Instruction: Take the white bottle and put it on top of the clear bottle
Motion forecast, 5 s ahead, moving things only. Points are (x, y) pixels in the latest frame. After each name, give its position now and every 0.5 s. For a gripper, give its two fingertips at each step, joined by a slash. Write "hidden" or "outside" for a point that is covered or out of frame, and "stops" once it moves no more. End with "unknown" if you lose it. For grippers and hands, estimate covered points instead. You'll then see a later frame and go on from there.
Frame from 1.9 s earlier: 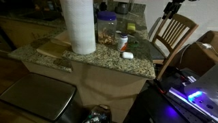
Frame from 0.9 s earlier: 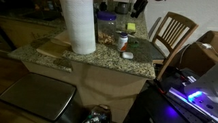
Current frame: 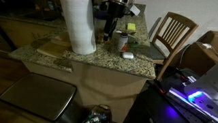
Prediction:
white bottle with orange label: (123, 42) (123, 42) (123, 42) (124, 42) (124, 43) (121, 43) (115, 41) (111, 36) (118, 22) (131, 1) hidden
gripper: (109, 37)/(106, 40) (115, 36)/(112, 42) (118, 37)/(114, 43) (124, 36)/(118, 43) (127, 36)/(119, 42) (125, 38)/(120, 42) (116, 35)/(110, 38) (114, 35)/(109, 38) (121, 18)/(118, 20) outside outside

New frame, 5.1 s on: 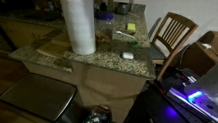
white bottle with orange label: hidden hidden hidden hidden (114, 0) (112, 1) (110, 3) (109, 3) (107, 2) (106, 4) (107, 4)

